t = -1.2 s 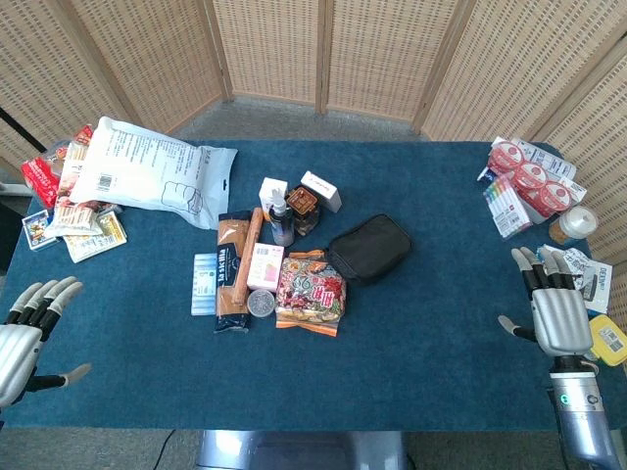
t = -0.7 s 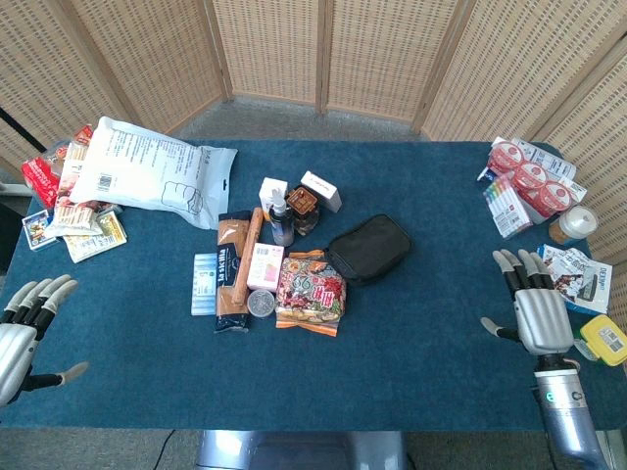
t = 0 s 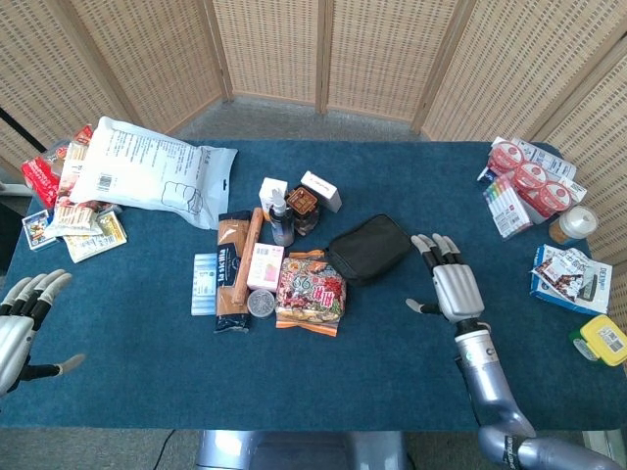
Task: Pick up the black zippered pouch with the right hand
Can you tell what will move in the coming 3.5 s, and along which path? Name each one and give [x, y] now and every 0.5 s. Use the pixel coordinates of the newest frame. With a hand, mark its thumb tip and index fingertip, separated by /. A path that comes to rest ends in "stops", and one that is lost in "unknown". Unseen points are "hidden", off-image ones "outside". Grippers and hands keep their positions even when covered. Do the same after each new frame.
black zippered pouch: [368, 250] [368, 250] [368, 250] [368, 250] [367, 250] [368, 250] [364, 240] [358, 227]
right robot hand: [408, 301]/[412, 237] [382, 295]/[388, 233] [368, 289]/[376, 228] [360, 287]/[366, 223] [355, 282]/[360, 229] [351, 270]/[359, 239] [348, 254]/[360, 227] [345, 238]/[362, 209]

